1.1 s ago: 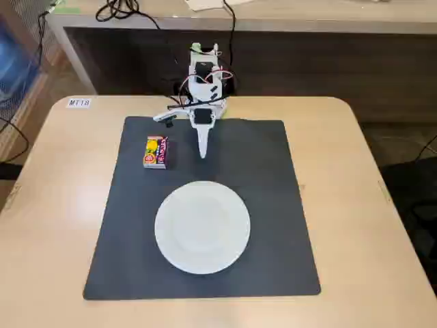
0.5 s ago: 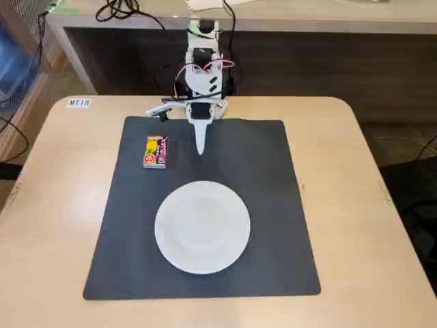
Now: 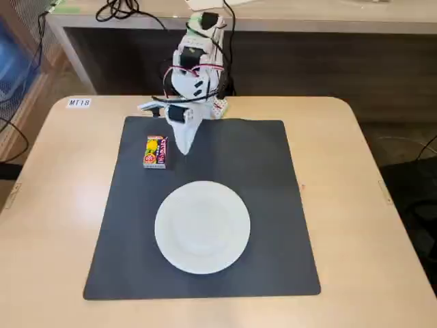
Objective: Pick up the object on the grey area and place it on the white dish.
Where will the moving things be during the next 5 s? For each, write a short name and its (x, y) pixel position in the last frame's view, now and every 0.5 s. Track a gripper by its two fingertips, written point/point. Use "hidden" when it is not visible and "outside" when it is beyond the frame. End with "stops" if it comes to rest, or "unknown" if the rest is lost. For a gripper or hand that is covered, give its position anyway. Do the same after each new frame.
colorful candy box: (156, 152) (156, 152) (156, 152) (156, 152) (156, 152) (157, 152) (157, 156) (171, 178) (184, 196) (195, 210) (198, 212)
white robot gripper: (186, 154)/(184, 152) (168, 135)/(165, 133) (171, 137)/(137, 137) (173, 142)/(140, 144) (173, 148)/(142, 150) (171, 150)/(146, 150) (171, 152)/(146, 152) (184, 174)/(159, 175) (198, 190)/(172, 193) (209, 202)/(183, 205) (211, 202)/(188, 204)

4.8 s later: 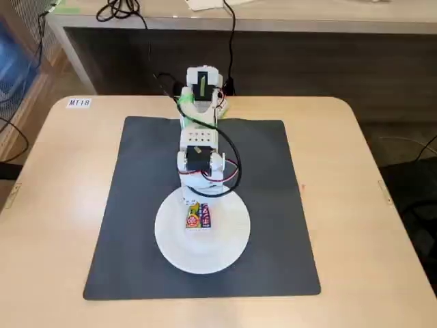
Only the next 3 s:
white robot gripper: (212, 204)/(186, 206) (208, 200)/(190, 201) (203, 195)/(193, 195) (202, 165)/(198, 163) (203, 131)/(202, 129) (202, 148)/(202, 145) (203, 156)/(203, 153)

